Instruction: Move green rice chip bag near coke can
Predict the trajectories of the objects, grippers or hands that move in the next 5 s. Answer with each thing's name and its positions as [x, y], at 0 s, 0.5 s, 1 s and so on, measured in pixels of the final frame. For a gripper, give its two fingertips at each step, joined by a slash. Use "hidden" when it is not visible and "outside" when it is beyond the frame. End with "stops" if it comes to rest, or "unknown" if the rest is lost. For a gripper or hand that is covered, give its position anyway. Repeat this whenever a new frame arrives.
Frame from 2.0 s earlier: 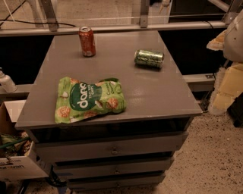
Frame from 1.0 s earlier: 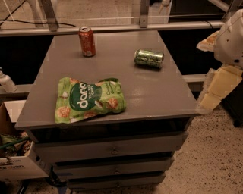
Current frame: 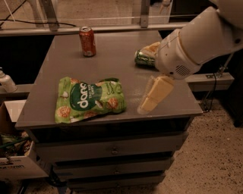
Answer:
green rice chip bag: [90, 100] [90, 100] [90, 100] [90, 100] [90, 100] [89, 99] [89, 98] [90, 95] [94, 89] [98, 76] [99, 70]
robot gripper with yellow fingers: [142, 112]/[141, 51] [130, 114]/[130, 55] [122, 115]/[124, 59] [115, 115]/[120, 62] [109, 115]/[117, 66] [105, 114]/[114, 70] [101, 108]/[109, 76] [101, 103]/[109, 75] [106, 95]/[112, 70] [109, 78]/[113, 55] [110, 72]/[113, 49]

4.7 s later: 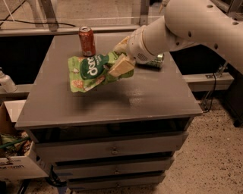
green rice chip bag: [99, 70] [99, 70] [103, 66] [108, 61] [113, 56] [114, 52] [112, 47] [112, 47] [109, 48] [105, 47] [101, 47]
red coke can: [87, 42] [87, 42] [87, 42] [87, 42] [87, 42] [86, 41] [83, 40] [82, 40] [80, 40] [76, 40] [72, 41]
robot gripper with yellow fingers: [110, 73]/[114, 50] [110, 72]/[112, 49] [113, 67]/[114, 46] [118, 61]/[119, 41] [122, 56]/[122, 36] [122, 51]/[123, 32] [120, 46]/[120, 28] [119, 46]/[120, 28] [116, 47]/[117, 30] [112, 47]/[113, 30] [108, 47]/[110, 31]

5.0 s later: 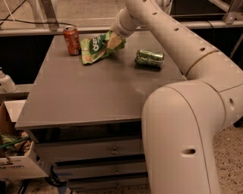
red coke can: [72, 41] [70, 41] [69, 41] [67, 41] stops
robot gripper with yellow fingers: [108, 47]/[110, 31] [107, 48]/[109, 32] [105, 48]/[107, 33] [104, 50]/[107, 32] [104, 57]/[107, 32] [103, 56]/[109, 24] [102, 52]/[110, 16] [104, 52]/[112, 16] [108, 52]/[118, 14] [117, 53]/[128, 16] [122, 54]/[134, 17]

